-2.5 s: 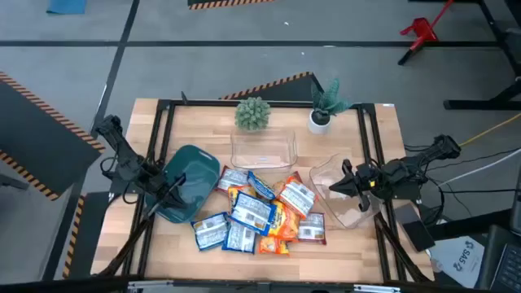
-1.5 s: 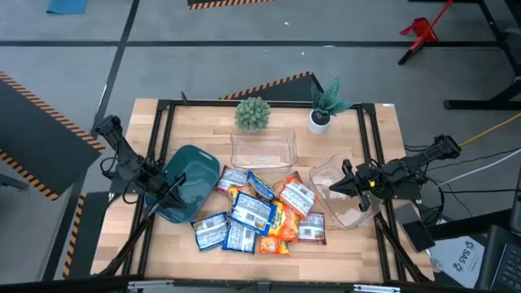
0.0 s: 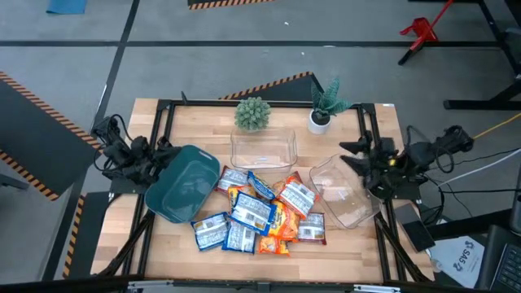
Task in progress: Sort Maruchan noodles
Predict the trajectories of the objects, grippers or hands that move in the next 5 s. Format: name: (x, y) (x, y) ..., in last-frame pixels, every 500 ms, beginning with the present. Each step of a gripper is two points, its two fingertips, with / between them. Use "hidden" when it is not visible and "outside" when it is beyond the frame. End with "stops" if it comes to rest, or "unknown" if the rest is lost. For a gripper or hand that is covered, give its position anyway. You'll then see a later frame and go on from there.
blue noodle packet: (261, 186) (261, 186) (261, 186) (262, 184) (263, 181) (262, 173) (257, 150) (249, 140) (251, 146) (254, 150) (255, 151)
robot's left gripper: (181, 148)/(181, 148) (180, 153)/(179, 156) (181, 156)/(178, 164) (181, 157)/(177, 166) (181, 156)/(178, 165) (183, 154)/(180, 163) (185, 152)/(183, 160) (185, 152)/(183, 160) (186, 150)/(184, 159) stops
robot's right gripper: (334, 161)/(334, 148) (276, 201)/(279, 185) (256, 200)/(263, 187) (257, 198)/(265, 186) (268, 192)/(272, 186) (267, 185)/(268, 185) (259, 155)/(260, 155) (250, 152)/(252, 151) (248, 155)/(249, 154) (249, 153)/(256, 149) (244, 182)/(249, 174)

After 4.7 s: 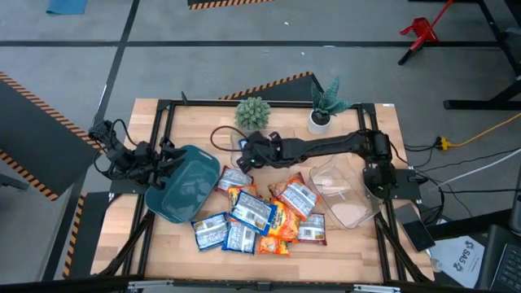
blue noodle packet: (252, 213) (252, 213) (252, 211) (253, 207) (256, 203) (257, 200) (252, 186) (267, 154) (271, 149) hidden hidden
robot's right gripper: (246, 152)/(253, 146) (245, 209)/(248, 199) (252, 241)/(254, 224) (252, 228)/(256, 211) (259, 217)/(262, 209) (260, 216)/(260, 215) (263, 182)/(263, 182) (275, 146)/(275, 146) (277, 143)/(277, 143) (270, 150)/(273, 149) (263, 150)/(272, 145)

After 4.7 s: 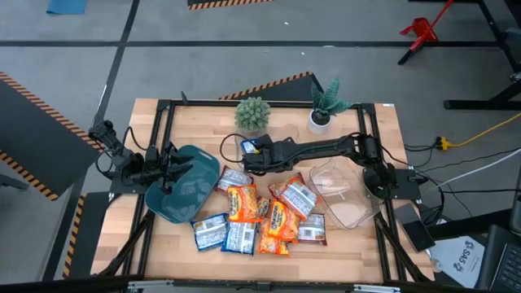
robot's left gripper: (193, 157)/(193, 165) (194, 157)/(193, 165) (194, 156)/(193, 164) (194, 156)/(193, 163) (194, 156)/(193, 163) (194, 154)/(193, 161) (193, 153)/(193, 160) (193, 153)/(193, 160) (193, 153)/(193, 160) (194, 154)/(193, 161) (190, 175)/(184, 181)
robot's right gripper: (267, 153)/(273, 149) (264, 151)/(272, 147) (272, 154)/(275, 152) (260, 158)/(267, 153) (250, 160)/(257, 154) (249, 162)/(249, 161) (244, 168)/(244, 167) (251, 156)/(252, 156) (265, 158)/(265, 158) (263, 152)/(263, 152) (284, 206)/(285, 202)

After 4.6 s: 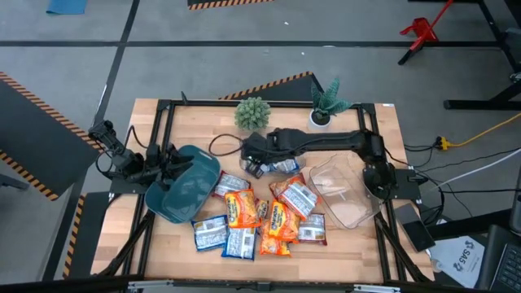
orange noodle packet with white label: (298, 198) (298, 198) (298, 198) (298, 198) (297, 198) (292, 190) (298, 183) (315, 185) (332, 187) (341, 190) (337, 189)
robot's left gripper: (194, 158)/(192, 164) (189, 175)/(183, 181) (194, 176)/(189, 182) (195, 172)/(191, 179) (195, 171)/(191, 177) (195, 170)/(191, 177) (195, 171)/(192, 177) (196, 169)/(192, 176) (196, 167)/(193, 174) (197, 161)/(195, 168) (197, 159)/(196, 166)
robot's right gripper: (261, 158)/(261, 157) (289, 213)/(292, 205) (282, 209)/(293, 196) (288, 209)/(300, 197) (293, 204)/(293, 203) (289, 192)/(289, 192) (301, 192)/(301, 192) (313, 204)/(313, 204) (330, 186)/(330, 186) (346, 185)/(346, 185) (338, 182)/(338, 182)

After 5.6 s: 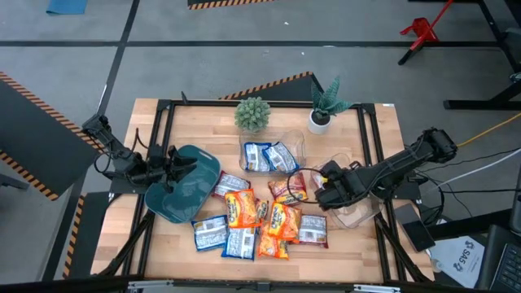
orange noodle packet: (283, 222) (283, 222) (283, 222) (283, 222) (283, 222) (283, 222) (283, 222) (285, 222) (288, 222) (292, 222) (311, 215)
robot's left gripper: (198, 160)/(197, 166) (187, 182)/(179, 188) (198, 201)/(191, 212) (204, 189)/(200, 200) (205, 186)/(202, 197) (205, 188)/(202, 199) stops
robot's right gripper: (328, 183)/(336, 177) (287, 202)/(291, 192) (288, 230)/(290, 219) (289, 239)/(291, 228) (285, 239)/(287, 227) (285, 239)/(286, 228) (284, 240)/(286, 227) (285, 238)/(288, 223) (290, 226)/(292, 220) (291, 219)/(291, 219) (302, 221)/(302, 221)

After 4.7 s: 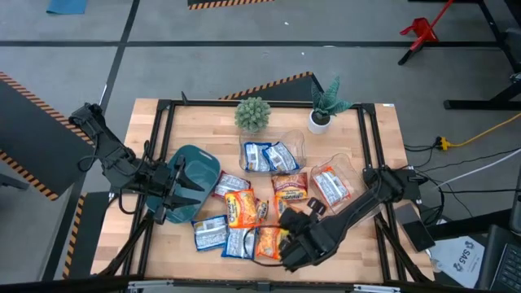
orange noodle packet: (293, 221) (322, 211) (346, 203) hidden hidden hidden hidden (350, 201) stops
robot's left gripper: (205, 191)/(201, 202) (205, 191)/(201, 202) (205, 194)/(201, 204) (205, 192)/(202, 203) (205, 192)/(202, 203) (205, 191)/(202, 202) (205, 191)/(202, 202) (205, 192)/(202, 202) (205, 192)/(202, 203) (205, 192)/(202, 203) (209, 201)/(206, 211)
robot's right gripper: (294, 220)/(295, 219) (307, 213)/(307, 213) (349, 204)/(349, 204) (360, 203)/(361, 203) (353, 198)/(356, 197) (362, 198)/(363, 197) (352, 206)/(358, 202) (329, 210)/(337, 203) (305, 205)/(312, 198) (303, 202)/(310, 195) (285, 210)/(290, 201)

